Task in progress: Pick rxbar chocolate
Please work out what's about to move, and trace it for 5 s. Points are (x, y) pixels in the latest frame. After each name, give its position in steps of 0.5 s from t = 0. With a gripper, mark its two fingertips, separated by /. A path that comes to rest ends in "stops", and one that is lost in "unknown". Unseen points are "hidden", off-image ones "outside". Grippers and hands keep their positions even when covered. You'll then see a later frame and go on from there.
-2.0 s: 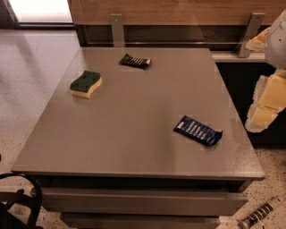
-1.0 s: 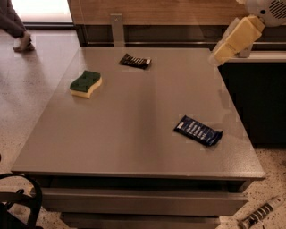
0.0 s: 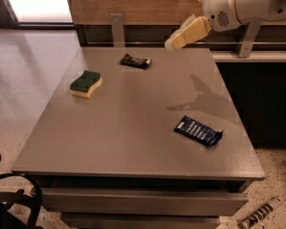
robot gripper: (168, 47)/(197, 0) (165, 46)/(194, 1) (160, 46)/(189, 4) (155, 47)/(183, 11) (145, 54)/(170, 25) (139, 59)/(163, 35) (135, 62)/(159, 39) (133, 64)/(156, 41) (130, 66)/(153, 44) (129, 69)/(151, 48) (128, 72)/(150, 51)

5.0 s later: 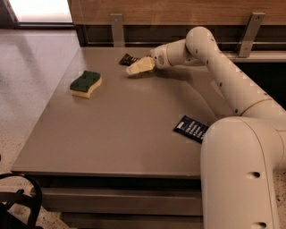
robot gripper: (128, 72)/(150, 51) (130, 68)/(149, 52) (136, 63)/(145, 55) (138, 61)/(141, 57) stops

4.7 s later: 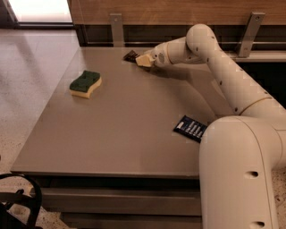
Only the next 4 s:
black rxbar chocolate bar: (139, 60) (139, 60) (139, 60) (139, 60) (139, 60) (138, 60) (138, 60) (142, 47) (145, 34)
robot gripper: (137, 61)/(141, 57) (137, 61)/(140, 57) (137, 61)/(140, 57) (137, 61)/(140, 57) (137, 61)/(140, 57) (136, 61)/(140, 57) (136, 61)/(140, 57) (140, 49)/(144, 44) (143, 36)/(147, 31)

